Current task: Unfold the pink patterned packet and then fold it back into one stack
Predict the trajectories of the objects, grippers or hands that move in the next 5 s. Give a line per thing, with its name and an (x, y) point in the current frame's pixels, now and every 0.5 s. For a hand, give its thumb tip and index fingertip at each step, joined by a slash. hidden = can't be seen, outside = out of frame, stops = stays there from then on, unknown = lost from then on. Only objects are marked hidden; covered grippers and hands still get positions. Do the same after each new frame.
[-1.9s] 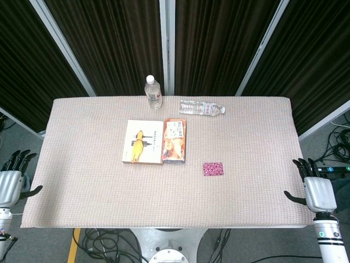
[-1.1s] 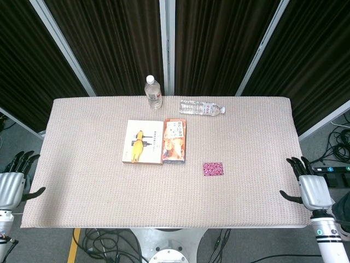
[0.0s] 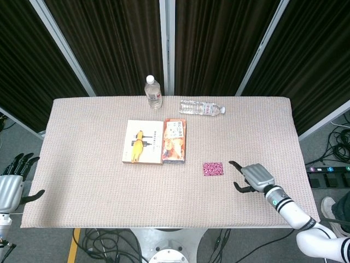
pink patterned card: (213, 169) (213, 169) (213, 169) (213, 169) (218, 169) (227, 169) (236, 170) (239, 170) stops
left robot hand: (44, 191)/(39, 158) (46, 191)/(41, 158) (45, 191)/(40, 158) (44, 191)/(38, 158) (43, 190)/(37, 158) (40, 189)/(33, 156) (39, 189)/(32, 156) (39, 188)/(32, 156) (38, 189)/(30, 156) stops
right robot hand: (234, 182)/(229, 162) (224, 187)/(219, 168) (218, 184)/(214, 167) (216, 184)/(213, 168) (220, 184)/(218, 168) (229, 183)/(227, 168) (237, 183)/(236, 169) (244, 183)/(244, 169) (234, 181)/(232, 167) (223, 182)/(222, 168) (219, 182)/(217, 168)

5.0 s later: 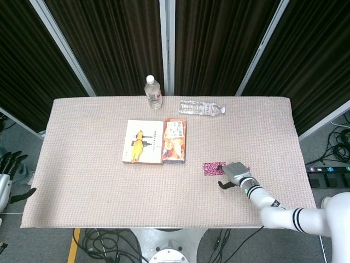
pink patterned card: (217, 168) (217, 166) (215, 164) (215, 164) (215, 164) (215, 164) (215, 164) (208, 150) stops
right robot hand: (219, 182)/(217, 168) (217, 177)/(215, 164) (215, 173)/(215, 160) (216, 175)/(215, 162) (218, 178)/(218, 166) (219, 180)/(220, 170) (218, 178)/(220, 169) (217, 175)/(216, 162) (216, 172)/(216, 158) (217, 168)/(214, 149) (219, 169)/(215, 146)

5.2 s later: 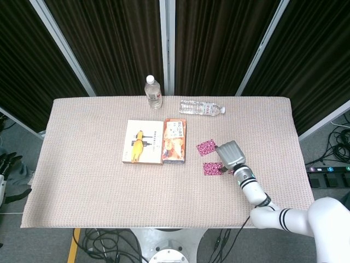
pink patterned card: (213, 169) (213, 169) (213, 169) (213, 169) (213, 169) (213, 169) (214, 168) (225, 166) (241, 168) (243, 169) (241, 170)
right robot hand: (220, 170)/(215, 147) (219, 174)/(215, 152) (215, 176)/(213, 155) (213, 177)/(211, 156) (212, 177)/(211, 157) (212, 177)/(211, 158) (213, 176)/(212, 158) (223, 174)/(224, 156) (238, 175)/(242, 159) (241, 177)/(245, 161) (239, 178)/(243, 162)

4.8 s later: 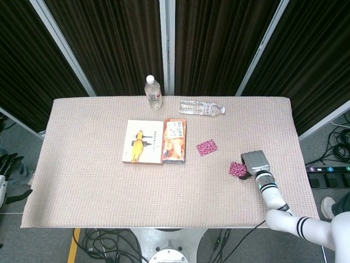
right robot hand: (240, 178)/(243, 162) (238, 178)/(242, 162) (238, 178)/(242, 160) (235, 170)/(237, 152) (224, 159)/(221, 140) (213, 153)/(205, 134) (209, 153)/(199, 135) (210, 154)/(200, 137) (212, 156)/(202, 139) stops

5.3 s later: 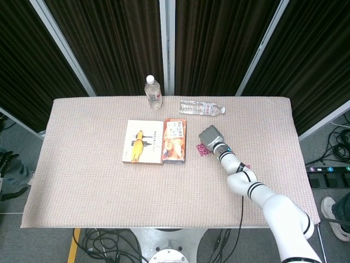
pink patterned card: (207, 147) (207, 149) (208, 148) (213, 150) (230, 158) (250, 166) (252, 167) (250, 168) (247, 169) (244, 169) (241, 169)
left robot hand: (27, 187)/(19, 155) (27, 187)/(18, 155) (27, 187)/(18, 155) (31, 188)/(22, 155) (35, 189)/(28, 157) (38, 191)/(32, 158) (38, 191)/(32, 158) (37, 191)/(30, 158) (35, 192)/(29, 158) (33, 191)/(26, 159) (32, 192)/(25, 159)
right robot hand: (211, 154)/(202, 140) (211, 153)/(202, 142) (211, 151)/(203, 141) (219, 154)/(210, 142) (238, 163)/(230, 150) (258, 173)/(251, 158) (258, 175)/(253, 160) (255, 176)/(252, 161) (252, 177)/(249, 162) (248, 178)/(246, 162) (245, 178)/(244, 162)

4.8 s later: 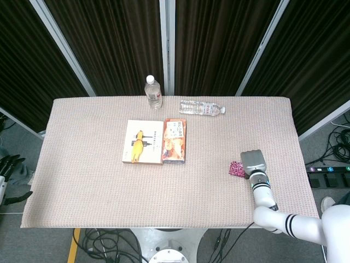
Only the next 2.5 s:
right robot hand: (246, 178)/(244, 162) (244, 178)/(243, 162) (242, 178)/(241, 161) (243, 172)/(243, 152) (263, 157)/(270, 133) (271, 176)/(288, 147)

